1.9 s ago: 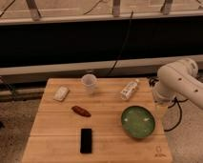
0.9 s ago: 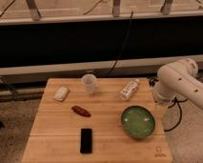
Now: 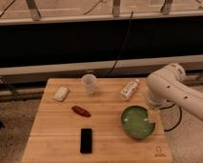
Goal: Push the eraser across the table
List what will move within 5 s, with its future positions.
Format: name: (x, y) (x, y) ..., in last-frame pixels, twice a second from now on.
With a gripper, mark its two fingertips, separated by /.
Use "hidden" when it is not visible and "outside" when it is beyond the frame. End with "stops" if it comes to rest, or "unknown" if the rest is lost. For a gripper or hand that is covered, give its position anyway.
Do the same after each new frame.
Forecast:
robot's right gripper: (150, 122)/(144, 98) (146, 124)/(138, 100) (139, 128)/(131, 104) (135, 132)/(125, 108) (131, 135)/(122, 111) (130, 138)/(120, 115) (128, 140)/(118, 117) (126, 143)/(115, 120) (124, 145)/(114, 122) (123, 146)/(114, 124) (122, 142)/(117, 131)

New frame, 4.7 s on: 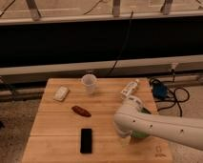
robot's right gripper: (123, 145)/(114, 126) (122, 140)/(119, 134) (121, 139)/(120, 136) (120, 139)/(119, 136) (119, 138)/(118, 136) (117, 138)/(116, 136) (116, 138)/(114, 136) (114, 138)/(113, 136) (112, 138)/(111, 135) (111, 138)/(109, 135) (108, 137)/(107, 135)

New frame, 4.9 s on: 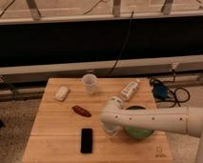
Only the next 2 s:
black rectangular eraser: (86, 141) (86, 141) (86, 141) (84, 142) (80, 143)
robot's right gripper: (108, 137)/(106, 135) (104, 137)/(103, 135) (99, 136)/(97, 134) (92, 136)/(91, 135) (82, 137)/(80, 136)

